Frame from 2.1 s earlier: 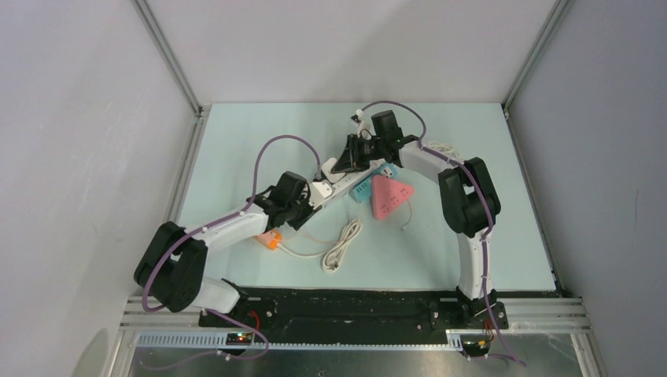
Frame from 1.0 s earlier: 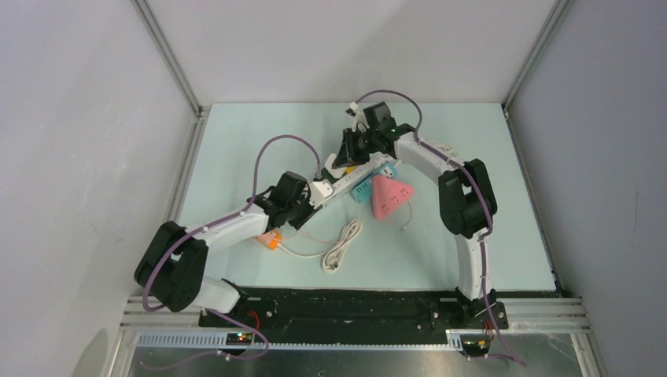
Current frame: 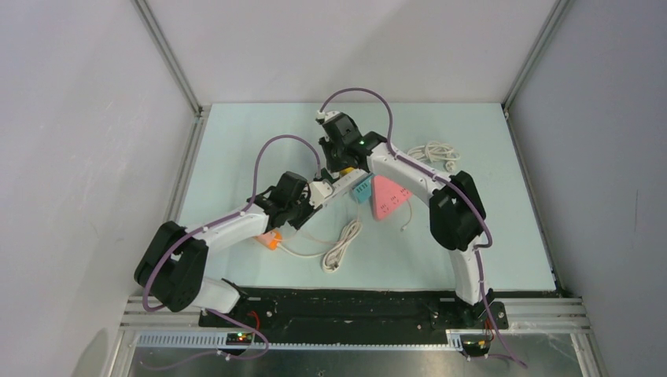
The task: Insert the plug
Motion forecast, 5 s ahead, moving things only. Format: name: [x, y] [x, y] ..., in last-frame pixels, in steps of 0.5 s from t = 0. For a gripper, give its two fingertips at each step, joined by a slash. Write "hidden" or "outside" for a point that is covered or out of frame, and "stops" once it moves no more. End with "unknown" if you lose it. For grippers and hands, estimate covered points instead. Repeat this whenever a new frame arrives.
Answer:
white plug adapter: hidden hidden hidden hidden hidden hidden hidden hidden hidden [305, 158] [295, 148]
robot's left gripper: [301, 212]/[307, 219] [301, 212]/[306, 218] [301, 212]/[306, 218] [301, 212]/[306, 218] [301, 212]/[306, 218] [301, 211]/[306, 218] [301, 213]/[306, 219] [302, 215]/[307, 221] [302, 214]/[307, 221] [295, 207]/[311, 225] [283, 165]/[308, 181]
robot's right gripper: [332, 167]/[335, 166] [331, 168]/[334, 166] [330, 167]/[333, 166] [329, 167]/[332, 166] [329, 168]/[333, 166] [327, 166]/[331, 165] [326, 172]/[333, 170] [325, 177]/[339, 173] [329, 176]/[344, 174] [330, 168]/[345, 172] [336, 162]/[351, 164]

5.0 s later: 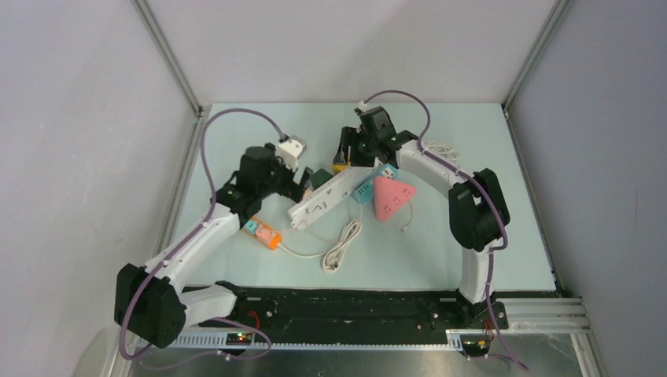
white power strip with coloured cubes: [331, 194] [330, 194] [328, 194] [328, 198] [327, 201] [329, 204] [332, 207] [332, 207] [332, 208] [332, 208] [335, 203]
robot's left gripper: [283, 168]/[308, 184] [309, 165]/[327, 172] [317, 173]/[335, 179] [325, 173]/[342, 182] [323, 178]/[341, 189] [325, 181]/[336, 188] [313, 182]/[334, 194] [308, 162]/[332, 174] [260, 157]/[291, 160] [246, 163]/[277, 163] [247, 165]/[277, 164]
robot's right gripper: [335, 162]/[351, 164] [355, 173]/[371, 175] [362, 177]/[379, 179] [363, 178]/[380, 181] [356, 189]/[371, 191] [352, 192]/[364, 194] [351, 193]/[364, 195] [339, 165]/[358, 170] [333, 180]/[354, 182] [339, 183]/[358, 187] [346, 181]/[353, 184]

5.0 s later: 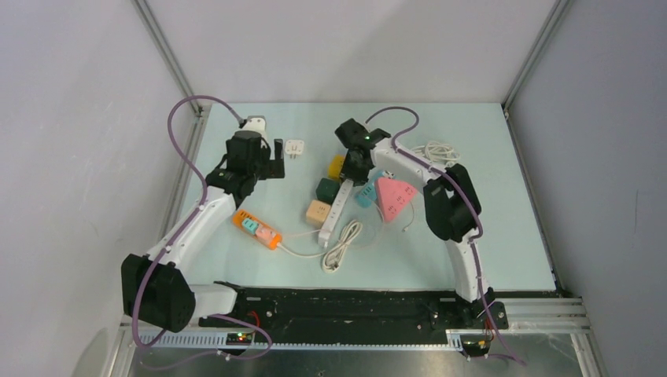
white power strip with coloured cubes: [335, 203] [330, 186] [323, 175] stops
robot's left gripper: [247, 165]/[278, 164] [256, 168]/[286, 168] [290, 141]/[311, 140] [307, 156]/[325, 157] [311, 160]/[327, 161] [320, 161]/[331, 161] [324, 160]/[330, 160] [326, 161]/[329, 161] [322, 149]/[332, 147] [286, 122]/[312, 118] [273, 140]/[298, 137]
robot's right gripper: [346, 181]/[354, 184] [336, 162]/[341, 167] [332, 156]/[336, 160] [340, 159]/[347, 167] [349, 149]/[359, 156] [332, 158]/[339, 160] [340, 162]/[347, 164] [339, 164]/[343, 165] [338, 148]/[347, 151] [362, 139]/[387, 149] [375, 149]/[400, 159]

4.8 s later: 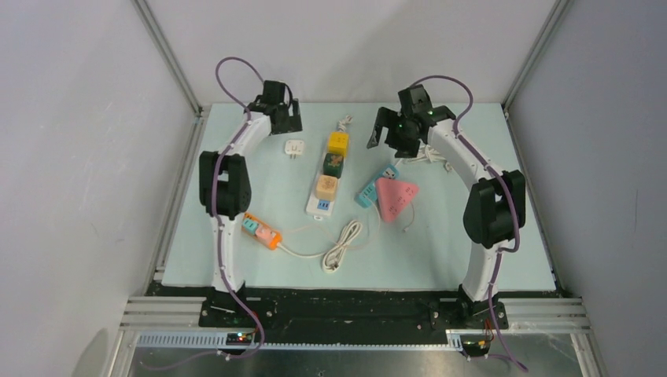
white plug adapter: [295, 148] [296, 149] [297, 150] [298, 147] [304, 130] [303, 132] [307, 139] [307, 140] [309, 142] [309, 145] [309, 148]
robot's left gripper: [271, 133]/[296, 129] [279, 146]/[302, 144] [288, 151]/[307, 149] [290, 153]/[306, 152] [293, 154]/[297, 154] [287, 118]/[307, 115] [295, 113]/[305, 103] [303, 123]/[311, 113] [299, 141]/[316, 134] [307, 140]/[322, 138] [305, 146]/[319, 146]
robot's right gripper: [370, 146]/[395, 155] [379, 149]/[404, 159] [377, 149]/[401, 160] [378, 149]/[401, 160] [382, 145]/[405, 156] [379, 147]/[402, 157] [386, 157]/[409, 168] [388, 152]/[411, 163] [383, 150]/[405, 161] stops

